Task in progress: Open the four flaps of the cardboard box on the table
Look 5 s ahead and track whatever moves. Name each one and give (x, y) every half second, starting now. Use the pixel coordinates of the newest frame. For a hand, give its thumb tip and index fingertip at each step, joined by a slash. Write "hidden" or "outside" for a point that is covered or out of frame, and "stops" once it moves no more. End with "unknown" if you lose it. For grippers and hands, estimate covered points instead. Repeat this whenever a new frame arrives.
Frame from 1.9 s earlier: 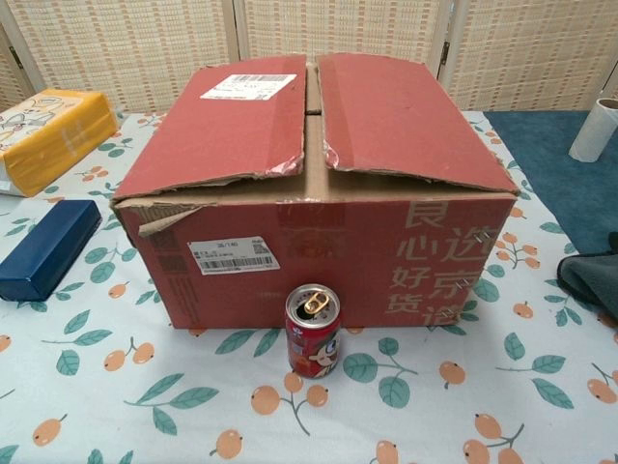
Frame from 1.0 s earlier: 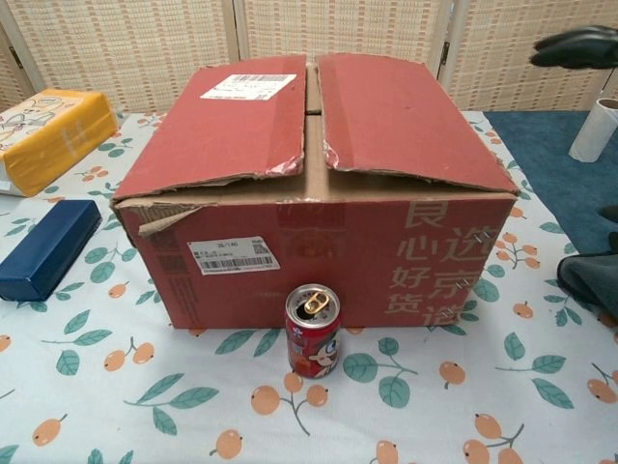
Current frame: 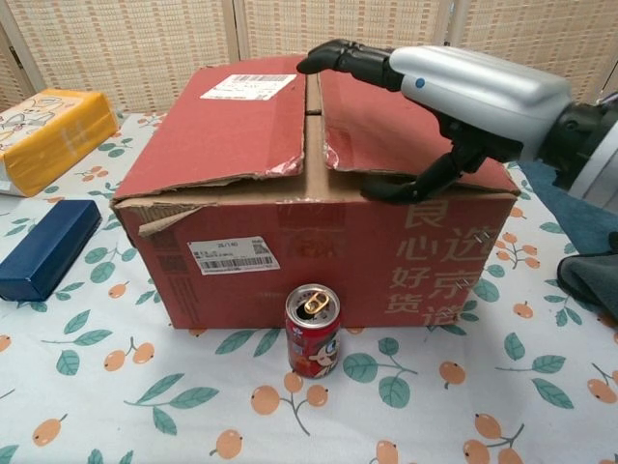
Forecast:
right robot hand: (362, 191)/(297, 69) (335, 177)/(275, 57) (354, 121)/(307, 10) outside outside outside outside outside outside outside outside
left robot hand: outside outside outside outside outside (0, 261)/(68, 146) (42, 240)/(122, 127) (115, 228)/(199, 114) (175, 213)/(255, 113) (211, 195)/(283, 108) (223, 189)/(289, 109)

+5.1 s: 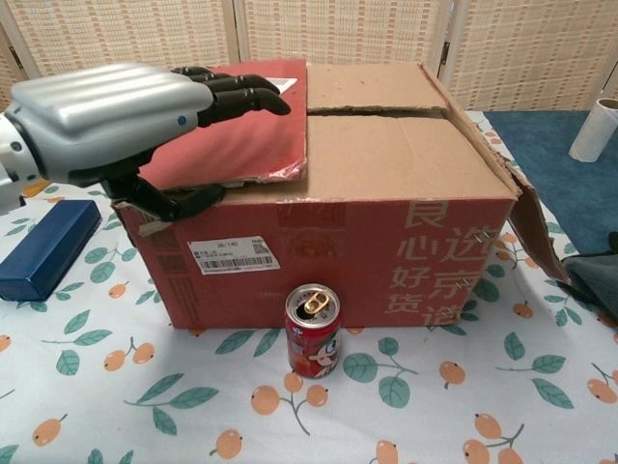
red cardboard box: (321, 193) (321, 193) (321, 193) (320, 191) (319, 190) (301, 179) (290, 176) (282, 182) (315, 195) stops
right robot hand: outside outside outside outside outside outside outside outside outside (545, 118)/(540, 9) (425, 114)/(392, 33)
left robot hand: (223, 189)/(290, 110) (224, 193)/(295, 114) (237, 184)/(301, 108) (234, 162)/(296, 68) (212, 125)/(270, 10) (158, 71)/(145, 0) (119, 44)/(77, 0) outside outside outside outside

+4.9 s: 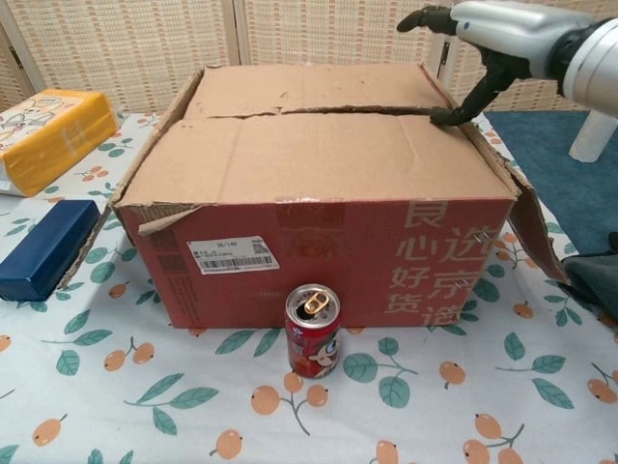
red cardboard box: (316, 195) (316, 195) (316, 195) (316, 179) (316, 178) (316, 190) (316, 195) (316, 195) (316, 195) (313, 182) (308, 160)
right robot hand: (431, 117)/(398, 28) (400, 102)/(367, 52) (385, 74)/(352, 0) outside outside (392, 13)/(377, 0) (422, 41)/(384, 10) (436, 73)/(381, 40) (430, 72)/(369, 42) (438, 20)/(371, 8) outside

